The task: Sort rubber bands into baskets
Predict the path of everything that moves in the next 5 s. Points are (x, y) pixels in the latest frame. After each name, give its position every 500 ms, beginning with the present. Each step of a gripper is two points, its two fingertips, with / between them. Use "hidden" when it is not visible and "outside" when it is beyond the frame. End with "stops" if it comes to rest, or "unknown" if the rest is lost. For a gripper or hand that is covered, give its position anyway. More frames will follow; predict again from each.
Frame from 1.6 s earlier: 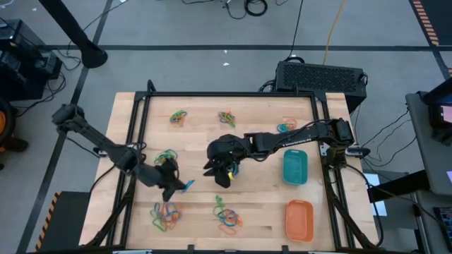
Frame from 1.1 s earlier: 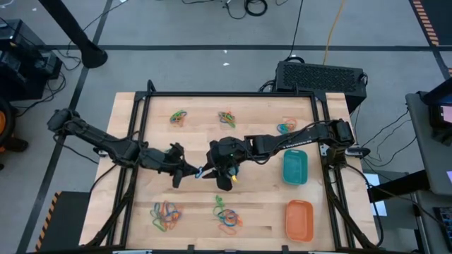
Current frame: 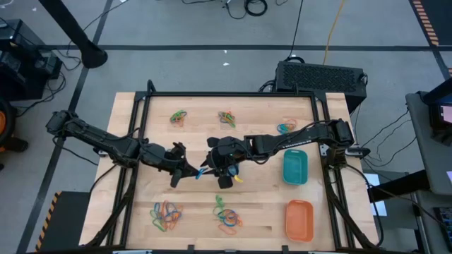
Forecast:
light blue rubber band: (201, 173) (201, 172) (201, 171) (216, 168) (221, 161) (224, 159) stops
robot's left gripper: (200, 173)/(200, 173) (201, 172)/(201, 172) (199, 170)/(199, 174) (181, 158)/(182, 162) (177, 152)/(180, 156) (177, 152)/(180, 156) (177, 152)/(179, 156) (178, 152)/(180, 156) (180, 150)/(183, 154) stops
robot's right gripper: (202, 172)/(201, 166) (201, 169)/(201, 168) (203, 169)/(203, 168) (221, 164)/(221, 164) (225, 155)/(225, 155) (229, 156)/(229, 154) (228, 152)/(229, 148) (240, 139)/(241, 134) (271, 126)/(273, 123) (279, 130)/(284, 127) (279, 128)/(284, 125)

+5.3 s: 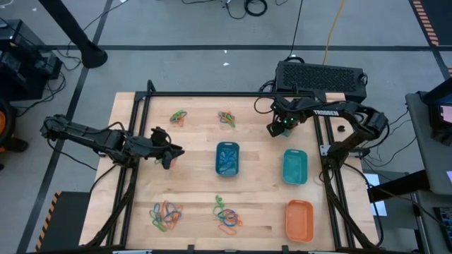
blue rubber band: (285, 128) (285, 128) (285, 127) (285, 128) (285, 128) (285, 128) hidden hidden (245, 128) (236, 142) (229, 151)
robot's left gripper: (182, 148)/(185, 152) (182, 148)/(185, 151) (182, 147)/(185, 150) (182, 147)/(185, 151) (182, 148)/(185, 151) (182, 148)/(185, 151) (182, 148)/(185, 151) (182, 148)/(185, 151) (182, 148)/(185, 151) (182, 141)/(184, 146) (177, 138)/(180, 143)
robot's right gripper: (278, 131)/(284, 128) (278, 130)/(279, 130) (280, 122)/(280, 122) (283, 127)/(285, 126) (277, 126)/(282, 124) (281, 132)/(285, 130) (281, 132)/(284, 131) (282, 132)/(282, 132) (263, 125)/(263, 125) (236, 144)/(236, 144) (227, 158)/(227, 158)

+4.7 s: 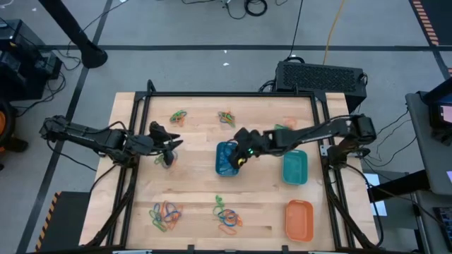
thin dark blue rubber band: (169, 210) (169, 210) (169, 210) (169, 210) (169, 210) (169, 210) (169, 210) (169, 209) (176, 199) (196, 179) (199, 170)
robot's left gripper: (180, 135)/(183, 140) (176, 140)/(179, 145) (173, 153)/(176, 157) (178, 166)/(180, 171) (177, 177)/(178, 182) (167, 201)/(166, 207) (173, 202)/(172, 208) (171, 205)/(171, 205) (169, 191)/(169, 191) (193, 174)/(193, 174) (199, 164)/(199, 164)
robot's right gripper: (232, 151)/(232, 151) (227, 161)/(228, 160) (227, 160)/(231, 156) (225, 164)/(229, 159) (221, 180)/(222, 173) (222, 181)/(222, 173) (222, 179)/(222, 172) (222, 179)/(222, 172) (220, 175)/(220, 168) (207, 173)/(207, 165) (206, 168)/(206, 161)

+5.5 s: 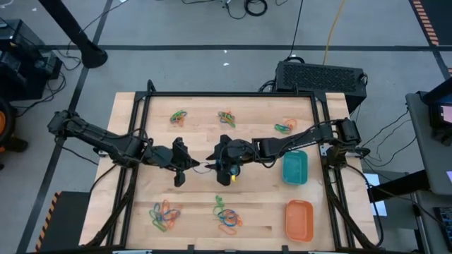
thin dark blue rubber band: (202, 168) (206, 167) (215, 164) (224, 161) (227, 161) stops
robot's left gripper: (199, 164)/(199, 164) (199, 162)/(199, 165) (185, 149)/(187, 155) (178, 128)/(182, 131) (177, 126)/(181, 130) (179, 127)/(183, 130) (183, 117)/(187, 121) (183, 111)/(187, 115) (182, 113)/(186, 116) (182, 115)/(185, 117) (188, 112)/(188, 112)
robot's right gripper: (205, 165)/(206, 159) (208, 162)/(208, 162) (230, 151)/(230, 151) (230, 150)/(230, 150) (229, 153)/(231, 151) (229, 158)/(232, 155) (229, 152)/(231, 149) (232, 155)/(234, 152) (232, 155)/(235, 152) (232, 156)/(234, 153) (232, 161)/(234, 158)

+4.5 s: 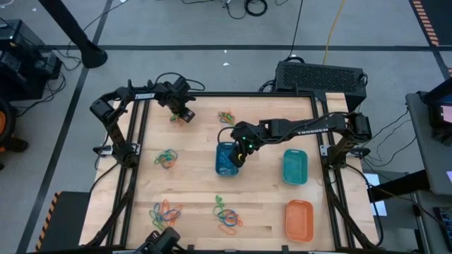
thin dark blue rubber band: (178, 116) (177, 116) (175, 116) (179, 124) (194, 143) (200, 148) (206, 154) (209, 155) (214, 156) (222, 156) (226, 157)
robot's left gripper: (182, 115)/(185, 117) (188, 112)/(188, 112) (185, 109)/(185, 109) (180, 118)/(180, 118) (198, 142)/(198, 142) (208, 152)/(208, 152) (209, 152)/(209, 152) (209, 153)/(209, 153) (210, 153)/(209, 156) (198, 146)/(198, 151) (198, 142)/(198, 147)
robot's right gripper: (232, 156)/(234, 153) (232, 161)/(234, 158) (231, 162)/(233, 158) (226, 160)/(228, 157) (216, 153)/(217, 149) (210, 148)/(210, 143) (210, 156)/(210, 151) (210, 156)/(210, 152) (212, 155)/(212, 155) (226, 160)/(226, 160) (226, 158)/(227, 156)

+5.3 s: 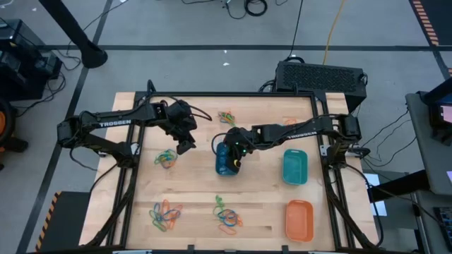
thin dark blue rubber band: (226, 119) (226, 119) (226, 119) (226, 119) hidden hidden hidden hidden hidden (227, 153) (229, 155)
robot's left gripper: (194, 142)/(195, 147) (190, 149)/(192, 154) (189, 160)/(191, 165) (190, 153)/(192, 158) (191, 150)/(194, 155) (191, 150)/(193, 155) (168, 154)/(171, 159) (166, 156)/(169, 162) (168, 159)/(169, 160) (175, 156)/(175, 156) (171, 151)/(172, 152)
robot's right gripper: (226, 156)/(228, 152) (226, 145)/(229, 141) (225, 128)/(228, 125) (224, 126)/(227, 124) (223, 124)/(225, 120) (219, 122)/(221, 119) (211, 136)/(212, 133) (211, 146)/(212, 143) (213, 150)/(214, 147) (212, 156)/(214, 153) (213, 157)/(214, 154)

